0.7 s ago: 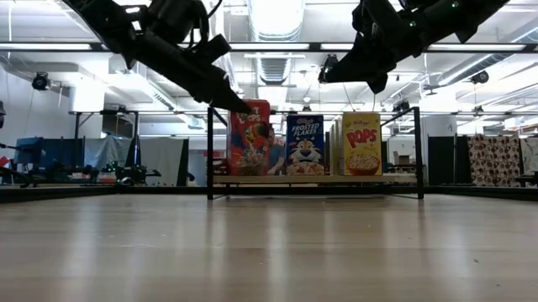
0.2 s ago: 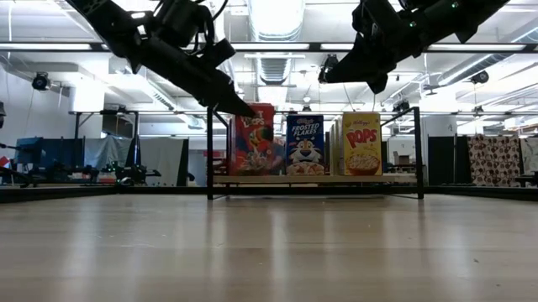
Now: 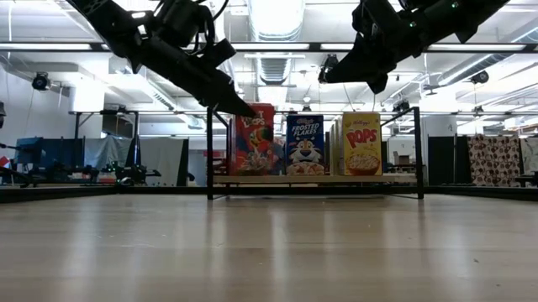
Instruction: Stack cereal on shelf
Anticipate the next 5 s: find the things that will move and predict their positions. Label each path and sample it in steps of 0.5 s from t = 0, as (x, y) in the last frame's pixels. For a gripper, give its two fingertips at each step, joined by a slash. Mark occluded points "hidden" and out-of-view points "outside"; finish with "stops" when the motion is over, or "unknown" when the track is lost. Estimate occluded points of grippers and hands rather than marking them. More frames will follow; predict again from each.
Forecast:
red Froot Loops box: (253, 139) (242, 142) (238, 143) (238, 143) (238, 143) (238, 143) (238, 143) (233, 143) stops
blue Frosted Flakes box: (305, 145) (297, 145) stops
robot's left gripper: (249, 115)/(253, 117) (244, 117)/(250, 120) (241, 118)/(248, 122) (240, 107)/(248, 109) (233, 64)/(239, 62) (231, 103)/(232, 104) (226, 136)/(226, 136) (223, 133)/(223, 133) (231, 137)/(231, 137) (233, 138)/(233, 138) (235, 135)/(235, 135)

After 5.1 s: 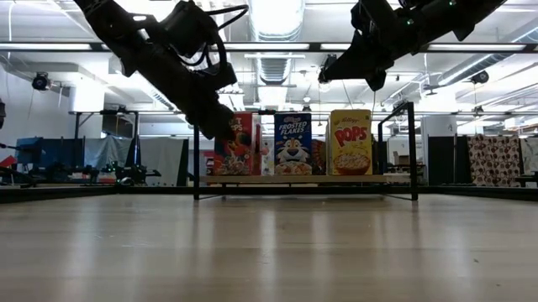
robot's left gripper: (234, 137)/(234, 137) (234, 132)/(234, 132) (234, 81)/(234, 81) (223, 52)/(223, 52) (205, 38)/(205, 38) (166, 42)/(166, 42) (138, 37)/(138, 37) (142, 75)/(142, 75) (143, 78)/(143, 78) stops
robot's right gripper: (326, 76)/(326, 76) (326, 76)/(326, 76) (328, 68)/(328, 68) (326, 66)/(326, 66) (340, 64)/(340, 64) (392, 66)/(392, 66) (420, 59)/(420, 59) (420, 63)/(420, 63) (419, 70)/(419, 70) stops

